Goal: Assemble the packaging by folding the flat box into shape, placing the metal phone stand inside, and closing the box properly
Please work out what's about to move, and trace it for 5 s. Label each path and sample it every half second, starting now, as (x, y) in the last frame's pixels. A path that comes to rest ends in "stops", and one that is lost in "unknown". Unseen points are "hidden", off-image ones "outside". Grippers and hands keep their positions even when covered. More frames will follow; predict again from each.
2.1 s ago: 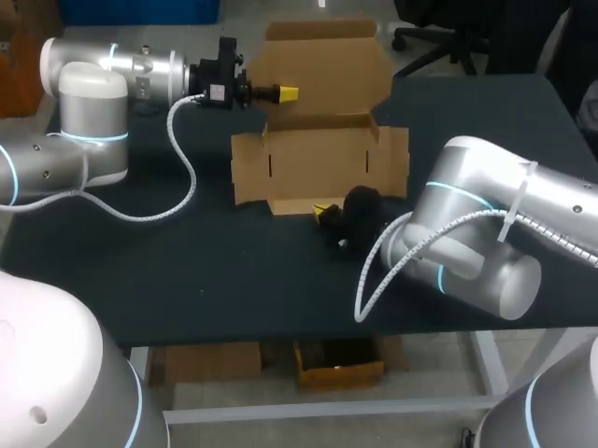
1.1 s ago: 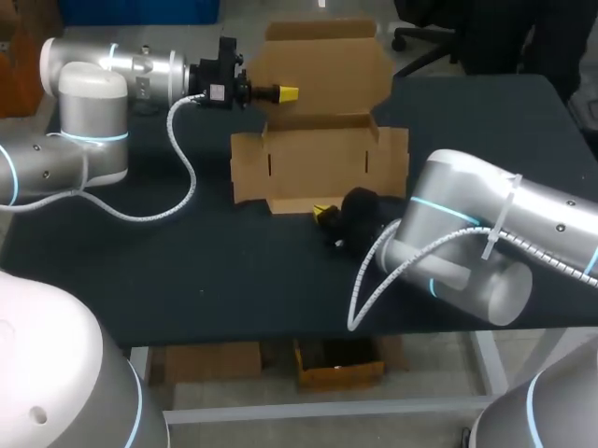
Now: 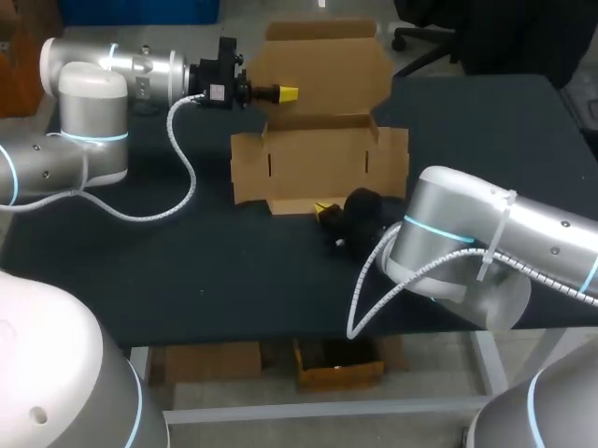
cardboard box: (320, 122) (320, 122) (320, 122) (320, 122) (320, 122) (320, 122) (320, 127) (320, 132) (320, 136) (321, 141) (322, 145)
robot's left gripper: (290, 90) (290, 90) (290, 90) (290, 90) (290, 90) (290, 90) (289, 101) (290, 113) (291, 123) (292, 134) (292, 140)

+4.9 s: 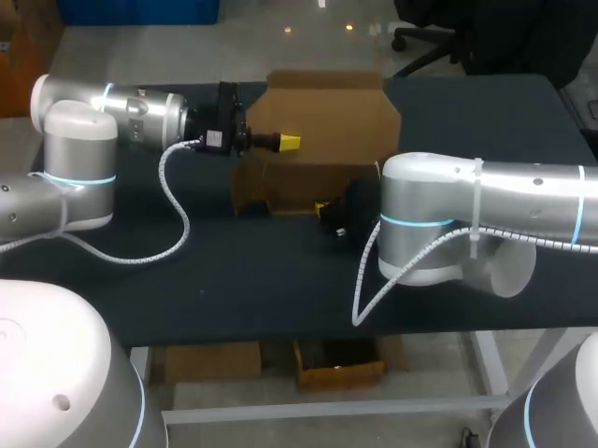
robot's right gripper: (324, 208) (324, 208) (324, 208) (325, 204) (341, 217) (375, 223) (412, 229) (438, 223) (450, 218) (443, 209) (427, 197)

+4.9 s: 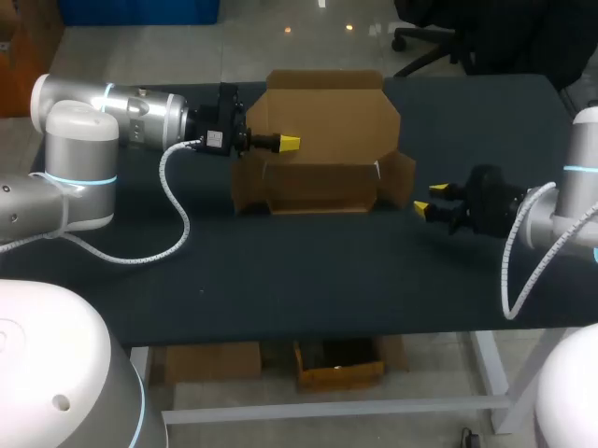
robot's right gripper: (430, 198) (417, 192) (411, 189) (407, 187) (402, 191) (396, 198) (391, 202) (380, 200) (369, 198) (375, 209) (377, 220)

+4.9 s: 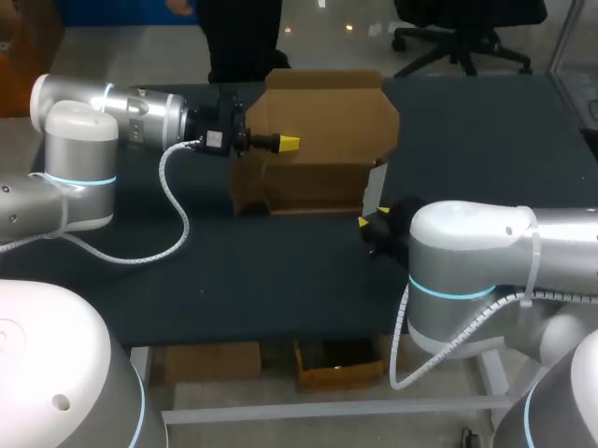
robot's right gripper: (376, 219) (392, 219) (401, 216) (408, 210) (406, 204) (405, 202) (405, 202) (405, 202) (403, 194) (390, 191) (381, 190)

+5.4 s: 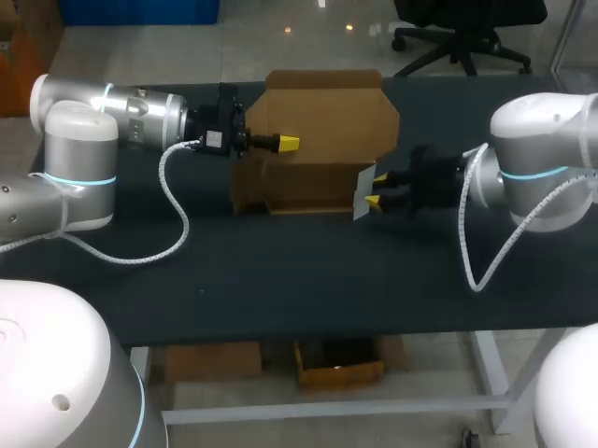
robot's right gripper: (377, 190) (376, 190) (373, 184) (372, 183) (371, 181) stops

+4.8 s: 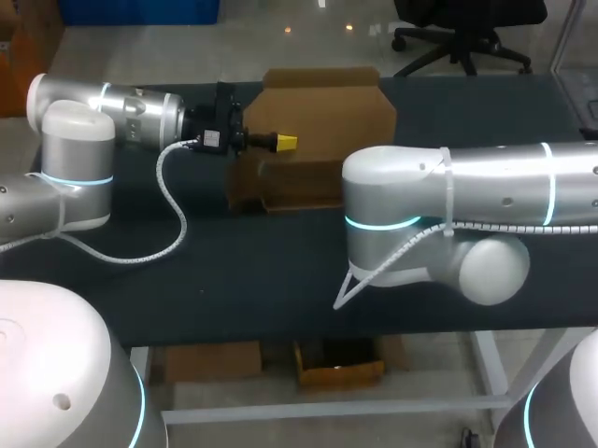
cardboard box: (312, 139) (314, 137) (318, 149) (327, 160) (336, 171) (344, 175) (351, 166) (356, 160) (363, 148) (370, 129) (362, 120)
robot's left gripper: (289, 140) (289, 142) (291, 140) (280, 146) (267, 158) (245, 168) (227, 174) (214, 176) (213, 174) (211, 174) (212, 179)
robot's right gripper: (366, 180) (368, 181) (374, 181) (378, 182) (386, 182) (396, 171) (391, 166) (386, 162) (389, 159) (394, 155) (398, 151)

